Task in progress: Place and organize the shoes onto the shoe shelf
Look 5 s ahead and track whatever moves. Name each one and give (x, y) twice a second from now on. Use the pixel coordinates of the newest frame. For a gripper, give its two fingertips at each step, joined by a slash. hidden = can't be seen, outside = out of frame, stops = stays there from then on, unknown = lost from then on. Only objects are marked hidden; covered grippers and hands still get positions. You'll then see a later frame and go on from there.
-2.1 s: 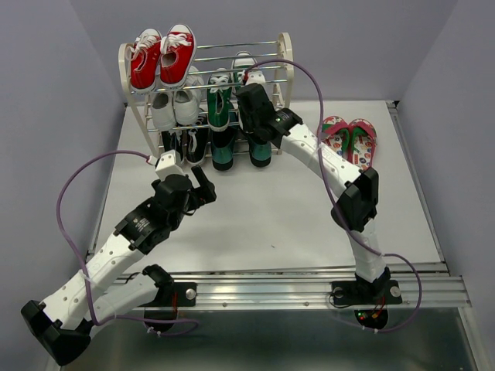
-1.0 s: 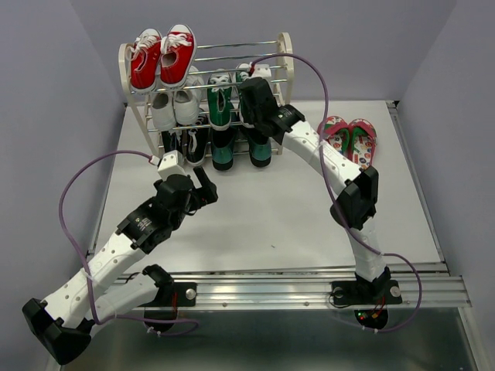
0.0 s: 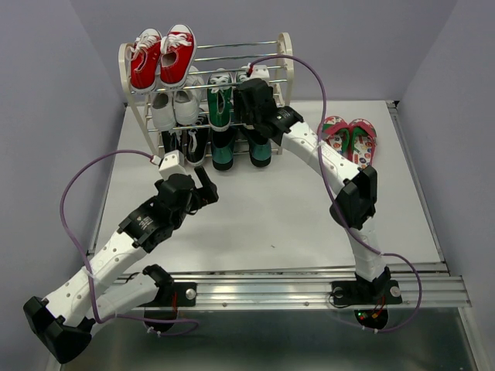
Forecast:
pink patterned sandal: (332, 145) (332, 145) (332, 145) (332, 145) (332, 145) (332, 145) (332, 145) (330, 145) (323, 177) (278, 202) (258, 207)
robot's left gripper: (189, 194)/(215, 186) (188, 193)/(214, 186) (186, 194)/(212, 186) (193, 198)/(218, 191) (196, 198)/(222, 191) (195, 197)/(220, 190) (194, 197)/(220, 190) (196, 199)/(222, 192) (207, 197)/(232, 192) (213, 196)/(238, 193) (224, 212)/(248, 212)
robot's right gripper: (239, 111)/(259, 109) (250, 127)/(277, 122) (315, 159)/(342, 163) (327, 164)/(351, 170) (330, 140)/(349, 145) (334, 148)/(349, 153) (338, 141)/(351, 147) (343, 139)/(344, 139) (334, 174)/(335, 174) (287, 203)/(288, 204) (257, 201)/(268, 207)

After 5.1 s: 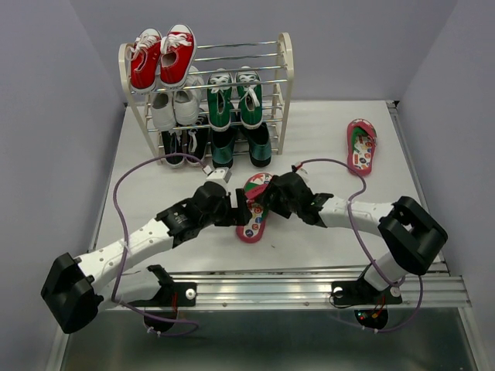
pink patterned sandal: (256, 207) (257, 208) (257, 208) (257, 208) (257, 208) (260, 207) (263, 219) (265, 234) stops
robot's left gripper: (228, 214)/(251, 215) (237, 226)/(260, 230) (240, 220)/(264, 225) (240, 219)/(264, 225) (241, 219)/(263, 225) (244, 211)/(267, 217) (243, 198)/(267, 205) (254, 246)/(256, 246) (250, 244)/(274, 254) (236, 239)/(261, 249) (246, 240)/(270, 251)
robot's right gripper: (256, 200)/(271, 208) (276, 187)/(297, 197) (296, 181)/(318, 192) (298, 180)/(321, 191) (300, 181)/(323, 192) (309, 188)/(331, 199) (314, 191)/(337, 203) (315, 191)/(337, 202) (313, 192)/(336, 203) (310, 194)/(333, 203) (309, 194)/(332, 204)

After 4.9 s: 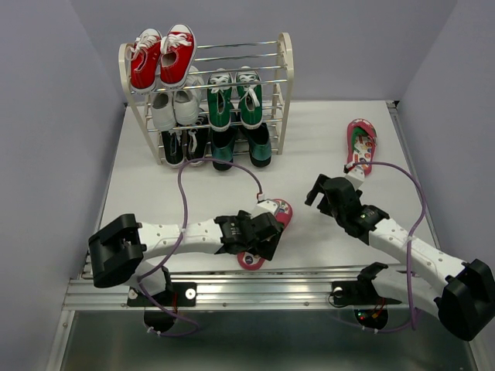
pink patterned sandal: (265, 234) (265, 234) (265, 234) (263, 231) (264, 166) (225, 42) (217, 35) (214, 38) (214, 40) (216, 44) (219, 57)
robot's left gripper: (247, 239)/(271, 251) (244, 241)/(268, 252) (246, 242)/(268, 252) (246, 238)/(265, 247) (245, 184)/(271, 190) (216, 77)/(246, 72) (202, 57)/(230, 57) (199, 60)/(225, 59) (199, 61)/(225, 59) (201, 63)/(226, 61) (202, 68)/(229, 66)

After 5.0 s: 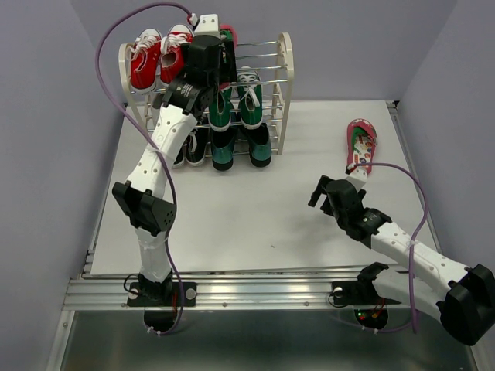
pink patterned sandal: (361, 147) (361, 147) (361, 147) (361, 147) (361, 147) (361, 147) (361, 147) (359, 132) (356, 97) (292, 65) (266, 54)
robot's left gripper: (202, 68)/(229, 66) (197, 68)/(228, 65) (197, 76)/(230, 73) (208, 161)/(235, 159) (204, 183)/(230, 181) (200, 182)/(226, 179) (197, 182)/(223, 179) stops
robot's right gripper: (313, 194)/(337, 203) (312, 195)/(336, 203) (311, 188)/(336, 196) (336, 167)/(360, 176) (348, 163)/(371, 170) (349, 161)/(373, 165) (350, 154)/(373, 158) (354, 154)/(371, 158) (354, 112)/(373, 117) (293, 89)/(305, 78) (249, 67)/(270, 67)

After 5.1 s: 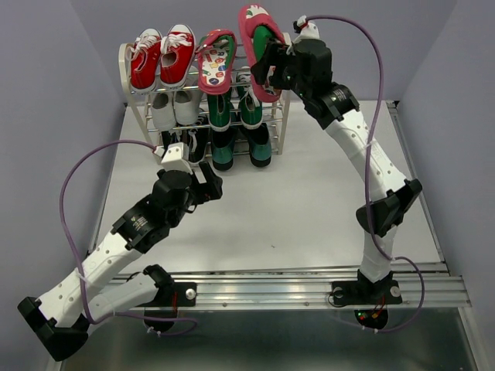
robot's left gripper: (194, 183)/(221, 179) (192, 183)/(219, 179) (192, 184)/(219, 180) (193, 185)/(219, 181) (191, 186)/(218, 181) (188, 185)/(215, 179) (185, 163)/(212, 152) (202, 111)/(215, 107) (203, 94)/(211, 91) (219, 88)/(225, 87) (207, 93)/(228, 89)
robot's right gripper: (252, 67)/(274, 70) (247, 62)/(272, 67) (249, 62)/(275, 66) (245, 62)/(272, 65) (239, 51)/(270, 55) (249, 49)/(282, 51) (274, 80)/(307, 81) (284, 75)/(306, 76) (279, 75)/(291, 75) (279, 75)/(290, 75) (273, 76)/(298, 75)

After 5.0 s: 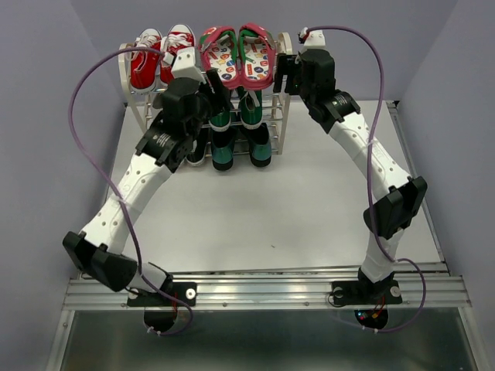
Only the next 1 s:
robot's left gripper: (207, 93)/(228, 89) (167, 142)/(194, 129) (164, 195)/(188, 180)
robot's right gripper: (273, 76)/(298, 75) (294, 86)/(324, 85) (313, 174)/(338, 180)

